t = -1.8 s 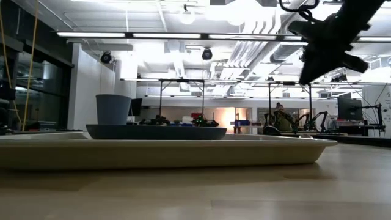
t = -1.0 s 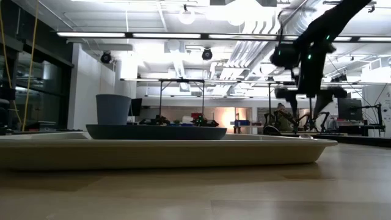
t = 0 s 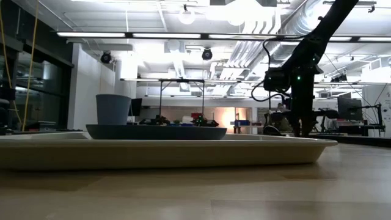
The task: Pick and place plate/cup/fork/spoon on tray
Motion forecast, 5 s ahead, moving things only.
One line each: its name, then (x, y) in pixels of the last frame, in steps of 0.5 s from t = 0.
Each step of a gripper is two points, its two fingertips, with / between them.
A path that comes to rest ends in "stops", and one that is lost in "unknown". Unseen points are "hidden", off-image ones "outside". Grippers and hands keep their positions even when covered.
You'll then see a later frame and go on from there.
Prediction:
metal spoon with wooden handle: (304, 138) (293, 111) (253, 61) (235, 29) (216, 56) (198, 97) (180, 137) (177, 146) (178, 146) (159, 149) (159, 149)
robot's right gripper: (300, 145)/(301, 145) (292, 112)/(293, 112) (252, 62)/(252, 63) (247, 22)/(246, 24) (207, 103)/(206, 104) (184, 145)/(183, 144) (206, 151)/(204, 150) (199, 151)/(196, 149) (202, 152)/(199, 150) (201, 152)/(196, 149) (278, 84)/(263, 90)

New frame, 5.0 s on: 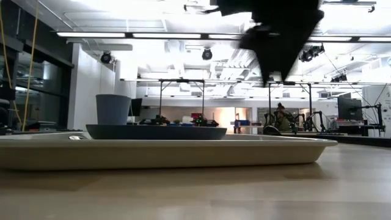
robot's right gripper: (278, 84)/(263, 90) (278, 7)/(279, 30) outside outside outside outside stops

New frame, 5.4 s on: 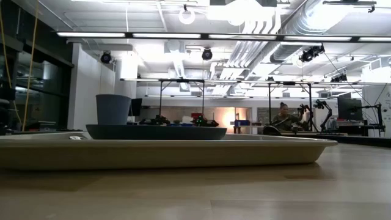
robot's left gripper: outside outside outside (94, 17)/(94, 17) (98, 36)/(98, 36) stops
robot's right gripper: outside outside outside outside outside (311, 4)/(311, 4) (312, 28)/(312, 28) (312, 51)/(312, 51) stops

